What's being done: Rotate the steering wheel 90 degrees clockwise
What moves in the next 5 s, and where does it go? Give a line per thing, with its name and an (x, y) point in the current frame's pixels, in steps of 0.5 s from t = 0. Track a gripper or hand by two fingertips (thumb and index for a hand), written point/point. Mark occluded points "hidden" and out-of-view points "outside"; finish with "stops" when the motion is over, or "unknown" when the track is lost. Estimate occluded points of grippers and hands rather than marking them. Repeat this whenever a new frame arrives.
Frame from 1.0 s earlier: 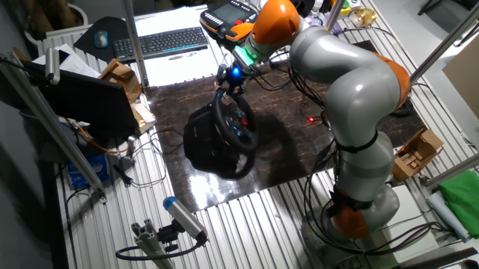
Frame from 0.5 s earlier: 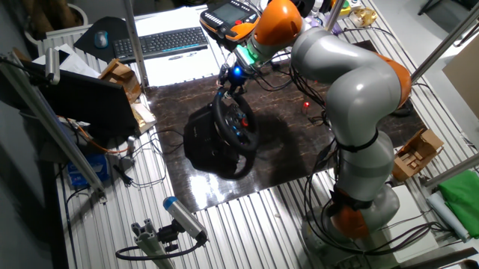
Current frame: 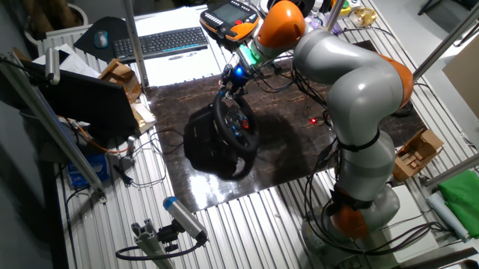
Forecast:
robot gripper: (222, 87)/(228, 97) (225, 88)/(229, 98) (226, 89)/(229, 99) (228, 90)/(231, 99) (231, 91)/(232, 100) (233, 92)/(233, 100) (236, 93)/(235, 101) (238, 95)/(236, 103) (240, 96)/(237, 104) (241, 97)/(238, 105) (243, 99)/(238, 106)

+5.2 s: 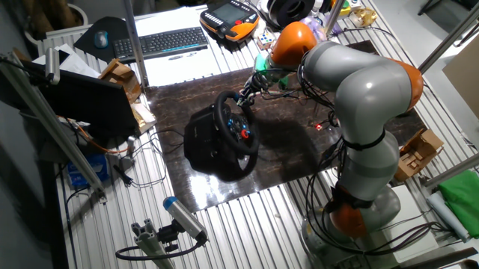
robot gripper: (243, 99)/(239, 106) (245, 102)/(240, 108) (245, 103)/(240, 109) (246, 105)/(241, 109) (247, 104)/(242, 106) (249, 103)/(243, 101) (247, 100)/(240, 97) (246, 98)/(238, 95) (249, 98)/(239, 96) (258, 102)/(248, 101) (260, 102)/(249, 101)
human hand: outside outside outside outside outside outside outside outside (180, 2)/(174, 8) (173, 10)/(171, 16) (179, 19)/(177, 27)

